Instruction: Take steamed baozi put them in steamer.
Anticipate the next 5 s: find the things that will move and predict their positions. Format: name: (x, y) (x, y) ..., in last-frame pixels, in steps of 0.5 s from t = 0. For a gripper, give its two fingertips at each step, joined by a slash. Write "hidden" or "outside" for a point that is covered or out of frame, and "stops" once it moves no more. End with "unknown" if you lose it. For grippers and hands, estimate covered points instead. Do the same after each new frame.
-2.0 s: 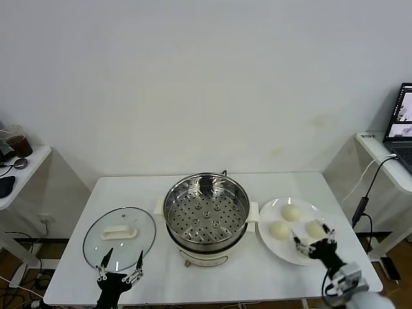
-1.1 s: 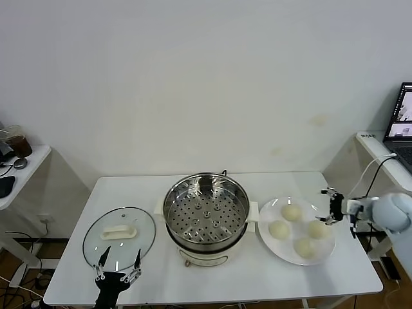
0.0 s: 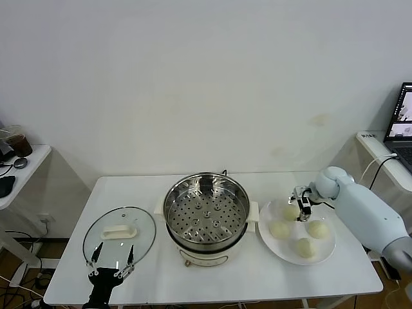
white baozi: (291, 213) (290, 211) (281, 178) (237, 169) (208, 186) (205, 192) (201, 193) stops
robot's left gripper: (102, 241)/(132, 244) (101, 240)/(131, 243) (101, 234)/(130, 237) (92, 232)/(123, 235) (87, 232)/(118, 235) (86, 233)/(117, 235) (85, 232)/(116, 234) (83, 228)/(114, 230) (82, 227)/(114, 229) (78, 229)/(110, 231) (75, 231)/(108, 232)
robot's right gripper: (290, 206)/(294, 221) (290, 200)/(293, 213) (262, 157)/(268, 171) (211, 170)/(223, 181) (200, 188)/(215, 194) (195, 190)/(211, 195) (194, 179)/(217, 188) (250, 170)/(266, 190) (285, 204)/(296, 227) (283, 215)/(292, 237) (274, 219)/(282, 239)

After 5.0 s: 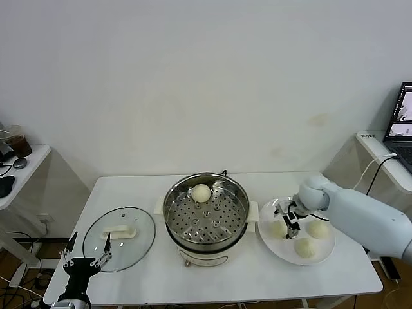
white baozi: (279, 230) (277, 225) (276, 196) (247, 188) (202, 195) (186, 206) (182, 210) stops
robot's left gripper: (75, 231)/(108, 232) (75, 230)/(107, 231) (80, 225)/(111, 227) (83, 220)/(114, 223) (78, 220)/(109, 221) (76, 220)/(107, 221) (79, 219)/(110, 221) (81, 220)/(112, 222) (79, 222)/(111, 224) (76, 225)/(108, 227) (75, 226)/(107, 227)
robot's right gripper: (274, 219)/(282, 239) (277, 221)/(283, 234) (276, 184)/(281, 199) (227, 177)/(231, 192) (195, 194)/(197, 209) (181, 204)/(184, 219) (197, 191)/(202, 215) (263, 191)/(274, 215) (305, 220)/(317, 245) (311, 234)/(321, 258) (306, 239)/(315, 262)

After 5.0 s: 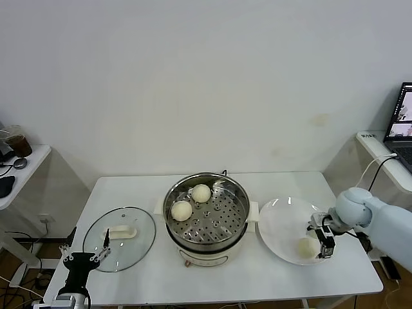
white baozi: (306, 248) (306, 248) (306, 244) (267, 219) (228, 194) (202, 215) (209, 225) stops
robot's right gripper: (306, 239)/(315, 262) (305, 241)/(311, 258) (307, 238)/(312, 250) (291, 192)/(294, 203) (221, 184)/(229, 194) (199, 214)/(210, 220) (204, 223)/(218, 226) (201, 211)/(227, 218) (246, 186)/(263, 207) (307, 206)/(318, 230) (320, 216)/(331, 238)

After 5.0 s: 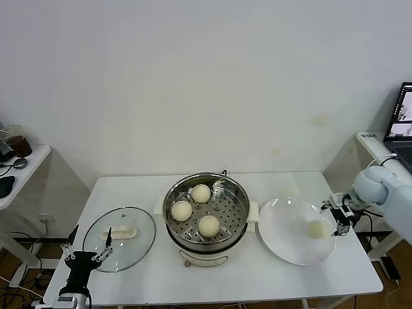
white baozi: (317, 229) (317, 229) (317, 229) (307, 215) (290, 191) (240, 189) (225, 198) (224, 203) stops
robot's left gripper: (77, 224)/(109, 226) (76, 224)/(108, 226) (74, 224)/(106, 226) (74, 221)/(107, 224) (80, 216)/(112, 219) (76, 215)/(108, 218) (71, 215)/(104, 217) (69, 215)/(102, 217) (69, 214)/(102, 216) (74, 216)/(106, 218) (80, 220)/(112, 223)
robot's right gripper: (320, 216)/(331, 238) (311, 218)/(322, 239) (314, 225)/(321, 239) (318, 222)/(324, 233) (289, 187)/(295, 199) (233, 186)/(237, 199) (225, 195)/(228, 207) (223, 198)/(228, 215) (226, 182)/(230, 206) (233, 162)/(225, 187) (257, 167)/(234, 184)

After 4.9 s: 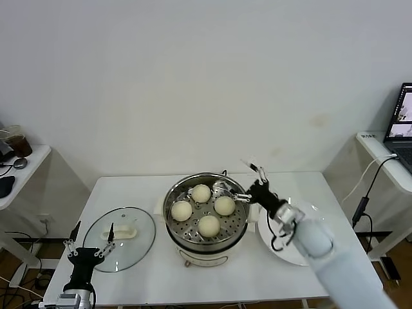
glass lid with white handle: (119, 239) (119, 239) (119, 239) (119, 239) (119, 239) (117, 238) (112, 235) (105, 217) (131, 203) (169, 201) (196, 202)
robot's left gripper: (79, 220)/(111, 222) (75, 218)/(103, 227) (104, 227)/(112, 242) (114, 217)/(117, 231) (119, 210)/(120, 224) (118, 213)/(118, 220) (113, 212)/(113, 214) (94, 192)/(95, 194) (121, 170)/(123, 173) (168, 171)/(169, 174) (193, 173)/(193, 176)
robot's right gripper: (244, 162)/(225, 182) (315, 203)/(287, 210) (347, 231)/(316, 231) (349, 241)/(318, 241) (348, 244)/(317, 244) (342, 245)/(311, 245) (335, 245)/(305, 247) (324, 245)/(295, 249) (316, 244)/(288, 249) (306, 247)/(279, 252) (304, 250)/(277, 255)

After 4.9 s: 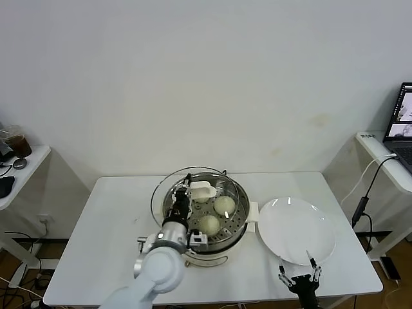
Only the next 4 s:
glass lid with white handle: (194, 201) (201, 203) (206, 205) stops
robot's left gripper: (190, 173)/(191, 175) (200, 175)/(201, 177) (202, 176)/(202, 179) (204, 179)/(204, 182) (203, 178)/(204, 183) (191, 180)/(201, 198) (142, 203)/(173, 216) (119, 247)/(150, 251) (112, 265)/(142, 267)
robot's right gripper: (304, 249)/(278, 255) (303, 249)/(277, 255) (302, 250)/(276, 256) (300, 250)/(274, 256) (300, 250)/(274, 257) (299, 251)/(273, 258) (296, 251)/(270, 258) (288, 255)/(262, 263) (284, 257)/(258, 265)

